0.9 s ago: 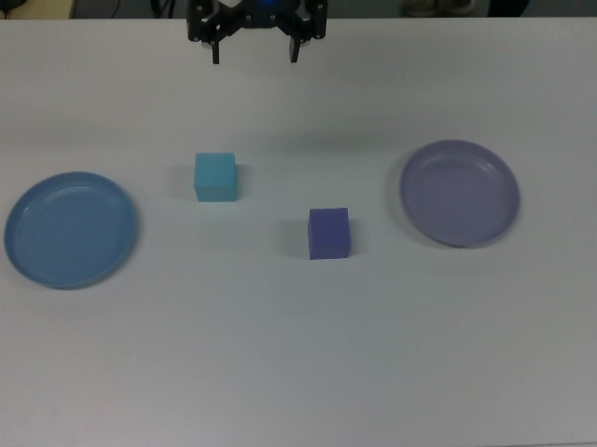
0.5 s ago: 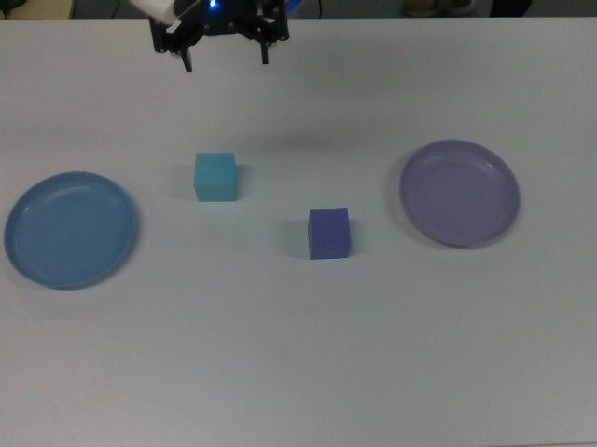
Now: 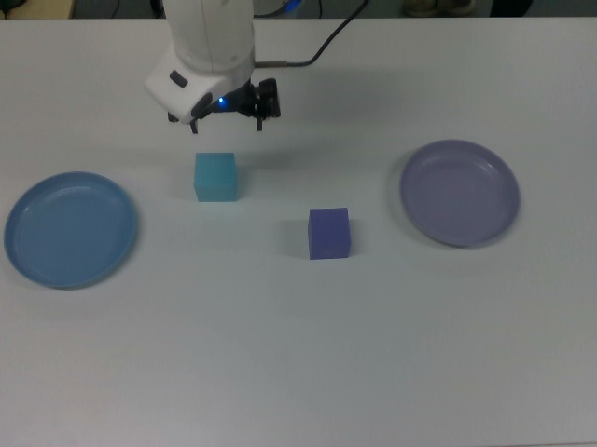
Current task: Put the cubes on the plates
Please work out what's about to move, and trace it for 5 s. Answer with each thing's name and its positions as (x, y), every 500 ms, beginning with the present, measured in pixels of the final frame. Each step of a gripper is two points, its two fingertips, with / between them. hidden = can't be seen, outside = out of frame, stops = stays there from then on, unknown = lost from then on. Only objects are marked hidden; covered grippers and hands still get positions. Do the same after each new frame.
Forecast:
light blue cube: (215, 177) (215, 177) (212, 178) (191, 178) (115, 188) (70, 204) (77, 214) stops
gripper: (198, 129)/(257, 127) (186, 158)/(240, 158) (187, 168)/(240, 168) (187, 180)/(224, 181) (77, 169)/(121, 172) (59, 203)/(98, 207) (42, 200)/(101, 206) (130, 218)/(192, 221) (256, 222)/(316, 225) (309, 215)/(363, 215) (303, 230)/(350, 233)

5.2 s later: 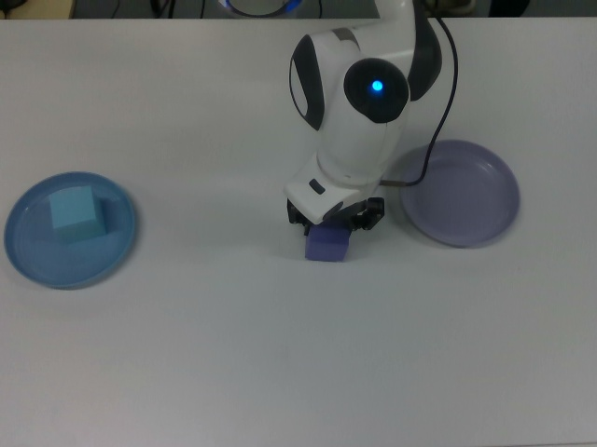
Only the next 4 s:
purple cube: (328, 237) (382, 201) (459, 168) (452, 174) (439, 175) stops
gripper: (310, 232)/(346, 235) (358, 198)/(397, 199) (438, 163)/(474, 161) (435, 165)/(476, 163) (442, 130)/(500, 128) (389, 52)/(456, 54) (274, 1)/(349, 7) (255, 9)/(328, 15) (245, 15)/(316, 21)

